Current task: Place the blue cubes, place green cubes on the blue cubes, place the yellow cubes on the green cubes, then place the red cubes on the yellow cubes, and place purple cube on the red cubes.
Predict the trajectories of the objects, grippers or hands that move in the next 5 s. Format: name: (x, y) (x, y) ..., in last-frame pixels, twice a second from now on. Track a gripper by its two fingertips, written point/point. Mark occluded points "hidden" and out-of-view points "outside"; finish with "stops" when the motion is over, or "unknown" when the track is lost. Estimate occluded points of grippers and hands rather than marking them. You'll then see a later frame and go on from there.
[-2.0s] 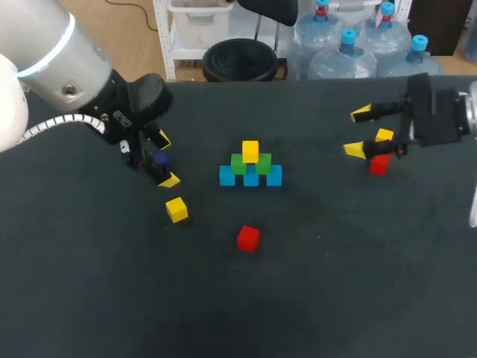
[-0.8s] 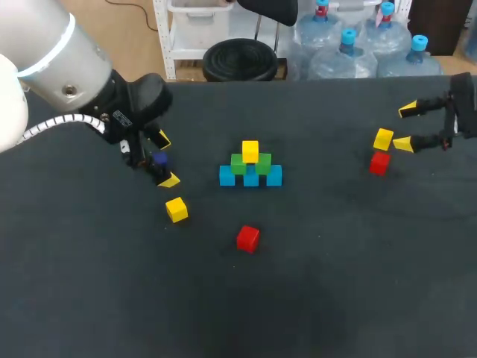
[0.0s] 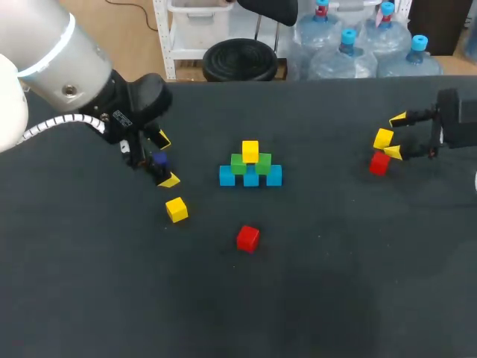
yellow cube: (383, 139) (383, 139) (383, 139) (383, 139) (367, 131) (352, 122) (326, 122) (292, 131) (275, 145) (267, 147) (268, 147)
robot's right gripper: (386, 151)/(392, 124) (382, 149)/(389, 125) (381, 148)/(387, 128) (384, 145)/(388, 133) (380, 140)/(383, 130) (368, 120)/(368, 110) (326, 129)/(325, 118) (294, 135)/(294, 124) (277, 148)/(276, 138) (268, 151)/(268, 141) (270, 151)/(269, 140)

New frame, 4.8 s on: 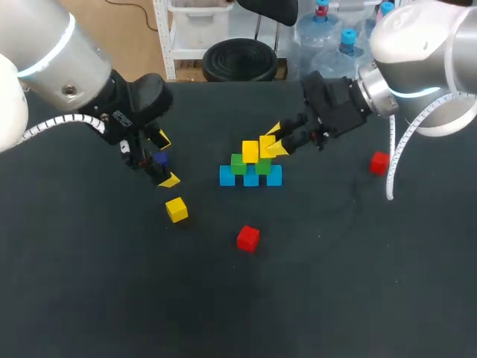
robot's right gripper: (269, 150)/(269, 140) (270, 151)/(270, 141) (270, 153)/(270, 143) (269, 154)/(269, 144) (269, 154)/(268, 145) (268, 155)/(268, 145) (269, 155)/(269, 145) (269, 155)/(268, 145) (268, 159)/(268, 141) (273, 154)/(273, 127) (302, 139)/(302, 110)

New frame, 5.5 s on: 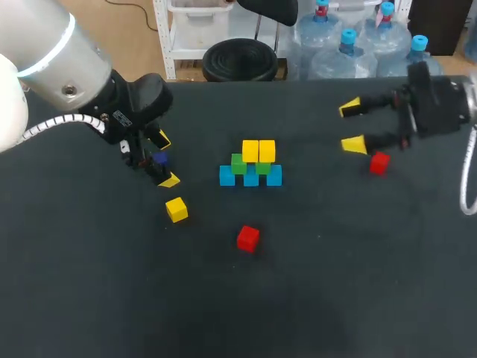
yellow cube: (177, 210) (177, 210) (177, 210) (177, 210) (177, 210) (177, 210) (177, 210) (177, 210) (177, 210) (180, 206) (187, 179)
robot's left gripper: (165, 146)/(173, 181) (165, 146)/(173, 181) (159, 148)/(168, 182) (151, 172)/(146, 213) (172, 176)/(152, 215) (189, 182)/(159, 214) (191, 187)/(158, 215) (192, 195)/(164, 218) (186, 202)/(168, 216) (183, 202)/(172, 211) (188, 173)/(181, 183)
robot's right gripper: (345, 144)/(343, 114) (368, 158)/(359, 127) stops

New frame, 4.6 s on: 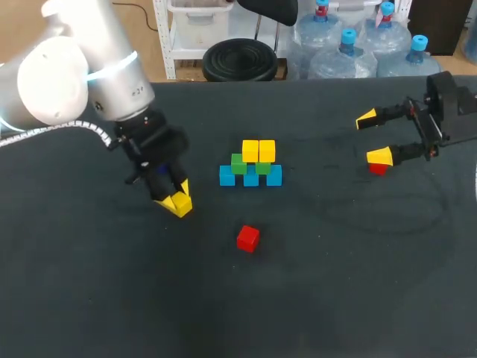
yellow cube: (181, 204) (187, 173) (187, 148) (200, 145) (212, 142) (224, 145) (228, 143) (232, 144) (233, 146) stops
robot's left gripper: (184, 198)/(174, 208) (188, 165)/(182, 176) (183, 138)/(182, 150) (198, 132)/(198, 144) (209, 135)/(209, 147) (221, 138)/(221, 149) (225, 137)/(225, 147) (229, 137)/(229, 148) (231, 139)/(230, 149) (231, 142)/(230, 152) (231, 144)/(230, 154)

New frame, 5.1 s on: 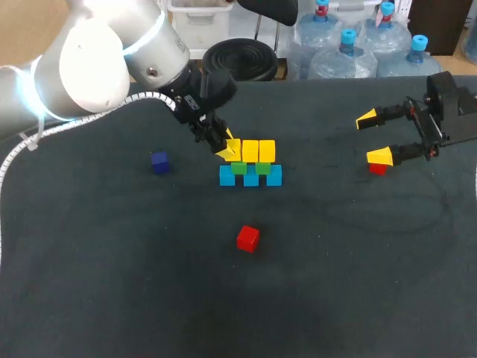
robot's left gripper: (230, 144)/(230, 154) (232, 145)/(231, 155) (232, 145)/(231, 155) (231, 145)/(231, 155) (232, 146)/(231, 156) (232, 145)/(231, 155) (231, 144)/(231, 155) (232, 144)/(231, 154) (233, 142)/(232, 158) (233, 138)/(232, 162) (227, 121)/(223, 150)

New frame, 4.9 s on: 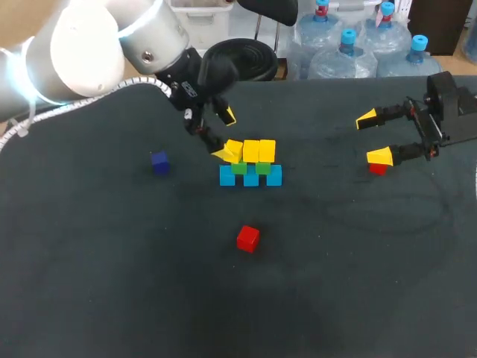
robot's left gripper: (231, 123)/(227, 154) (210, 135)/(209, 146) (210, 149)/(210, 149) (217, 151)/(217, 151) (217, 152)/(217, 152) (220, 152)/(220, 152) (222, 153)/(222, 153) (221, 154)/(221, 154) (200, 138)/(201, 144) (191, 121)/(193, 152) (182, 129)/(184, 163)

